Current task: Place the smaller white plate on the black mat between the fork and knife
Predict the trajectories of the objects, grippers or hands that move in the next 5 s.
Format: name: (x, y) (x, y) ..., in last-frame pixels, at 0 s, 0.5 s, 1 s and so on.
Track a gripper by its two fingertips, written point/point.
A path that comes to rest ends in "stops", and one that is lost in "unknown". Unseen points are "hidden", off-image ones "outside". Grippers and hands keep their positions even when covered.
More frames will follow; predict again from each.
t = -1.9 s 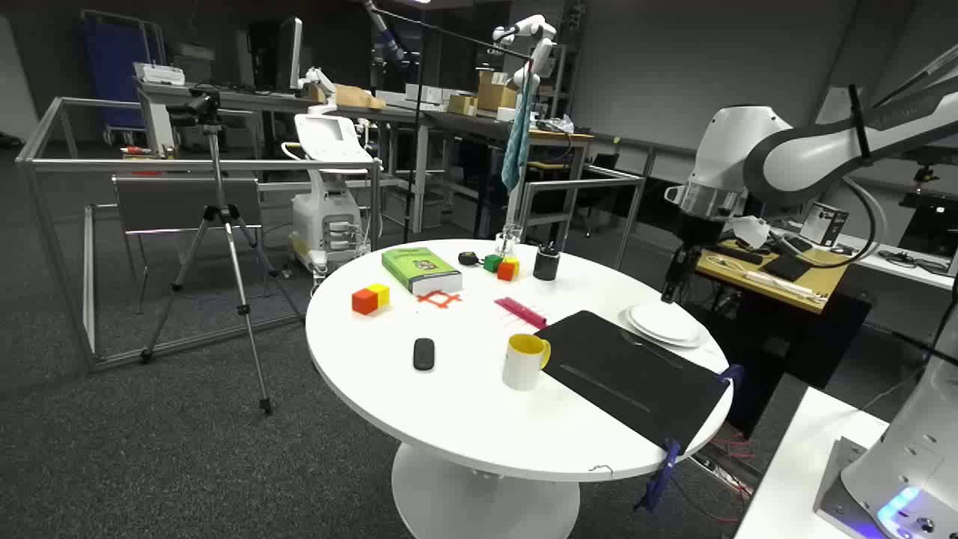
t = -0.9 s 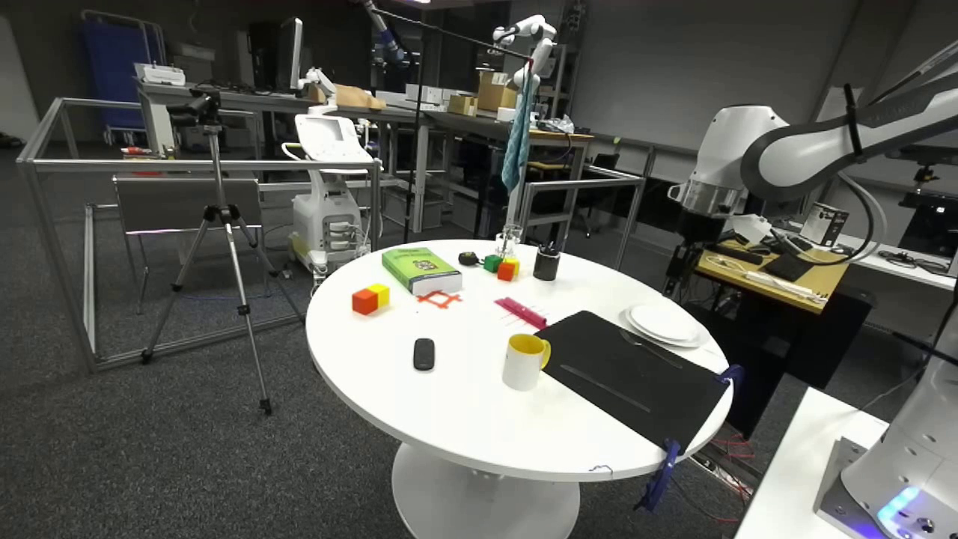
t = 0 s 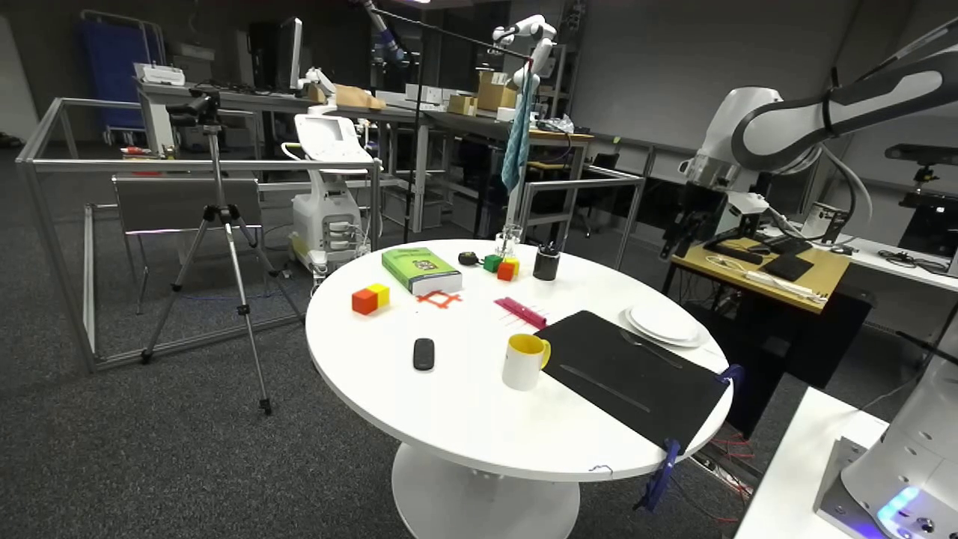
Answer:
gripper: (677, 256)/(662, 260) (678, 250)/(663, 253) (682, 249)/(671, 252) (693, 249)/(687, 251) (704, 250)/(698, 249) (705, 251)/(699, 246) (707, 254)/(701, 246) (708, 260)/(701, 251) (706, 267)/(699, 259) (707, 275)/(699, 266) (713, 279)/(705, 269)

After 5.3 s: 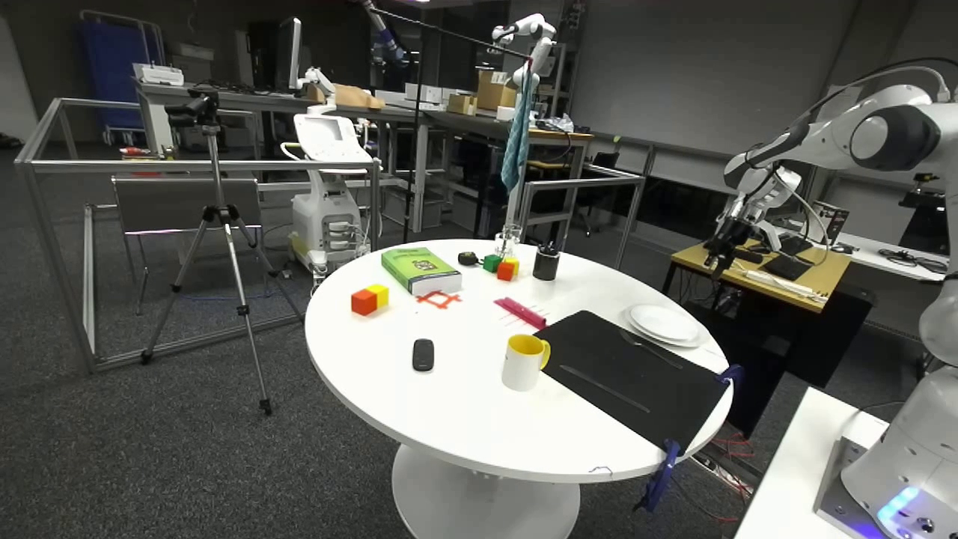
gripper: (715, 279)/(707, 269) (714, 278)/(706, 269) (709, 283)/(702, 274) (703, 290)/(696, 281) (704, 289)/(696, 279) (699, 290)/(693, 280) (700, 290)/(693, 280) (698, 291)/(691, 280) (689, 289)/(683, 279) (682, 293)/(676, 284) (676, 297)/(670, 288)

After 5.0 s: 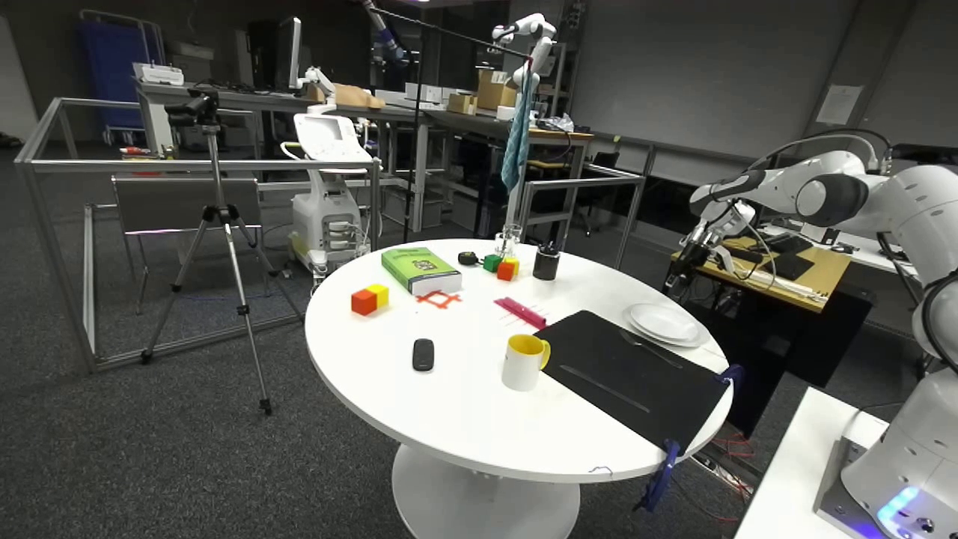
gripper: (676, 297)/(670, 288) (674, 302)/(667, 293) (672, 305)/(665, 296) (670, 309)/(664, 299) (671, 310)/(665, 301) (671, 312)/(665, 303) (671, 313)/(666, 304) (672, 315)/(668, 306) (672, 318)/(669, 310) (673, 317)/(672, 315) (677, 308)/(677, 307)

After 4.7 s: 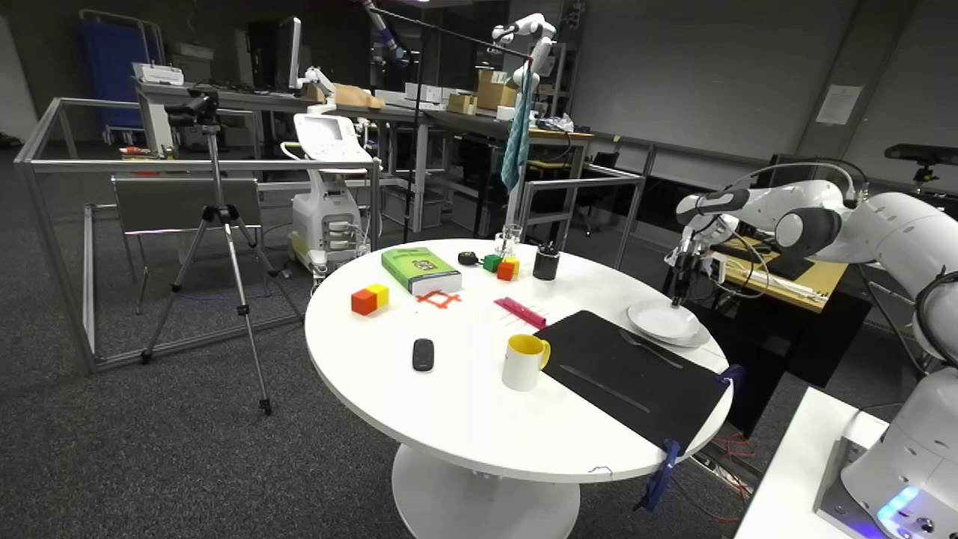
small white plate: (663, 317) (664, 316) (663, 311) (659, 303) (656, 291) (654, 274) (650, 277) (644, 302) (642, 311) stops
gripper: (675, 310)/(675, 309) (677, 308)/(677, 308) (675, 303)/(675, 303) (670, 295)/(670, 295) (667, 283)/(667, 283) (668, 265)/(668, 265) (664, 268)/(663, 268) (658, 291)/(658, 291) (657, 300)/(656, 300) stops

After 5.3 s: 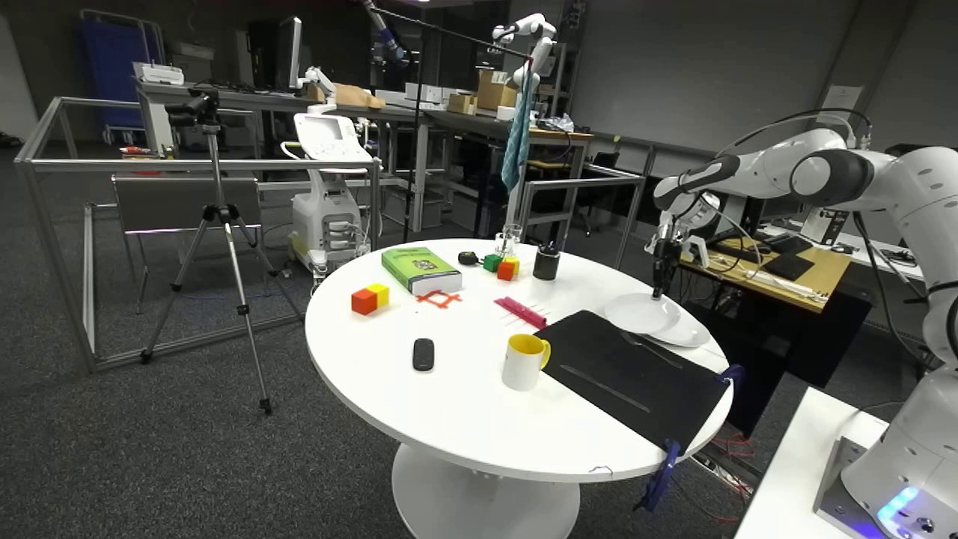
small white plate: (642, 313) (637, 315) (629, 319) (626, 327) (629, 333) (632, 339) (636, 347) (642, 352) stops
gripper: (657, 302)/(656, 302) (651, 303)/(651, 302) (643, 306)/(643, 306) (640, 314)/(639, 313) (641, 321)/(640, 320) (642, 326)/(642, 326) (644, 332)/(644, 332) (647, 336)/(647, 336) stops

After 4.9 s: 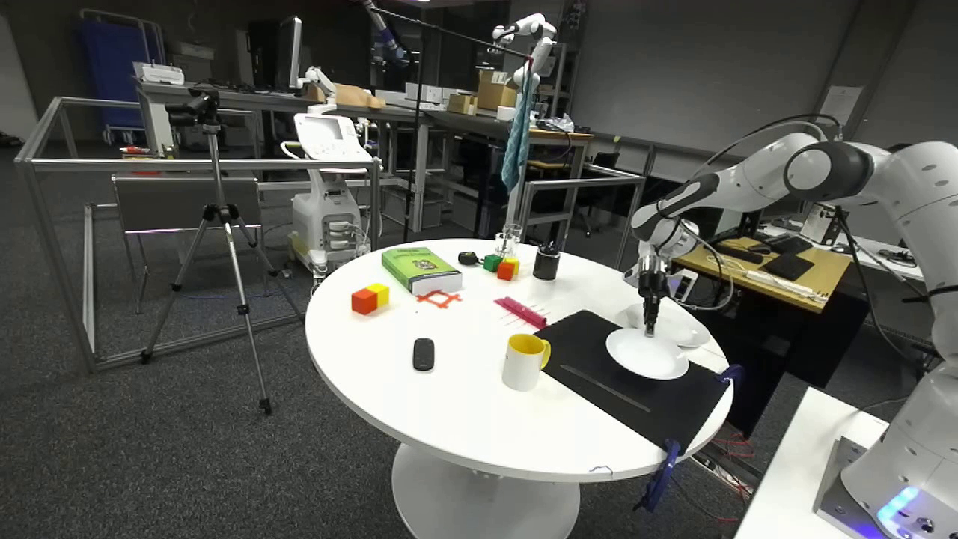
gripper: (651, 338)/(651, 338) (647, 340)/(647, 340) (646, 345)/(646, 345) (644, 345)/(644, 345) (641, 345)/(641, 345) (640, 346)/(640, 346) (638, 347)/(638, 347) (636, 351)/(639, 345) (631, 342)/(636, 332) (627, 333)/(633, 324) (624, 331)/(628, 325)

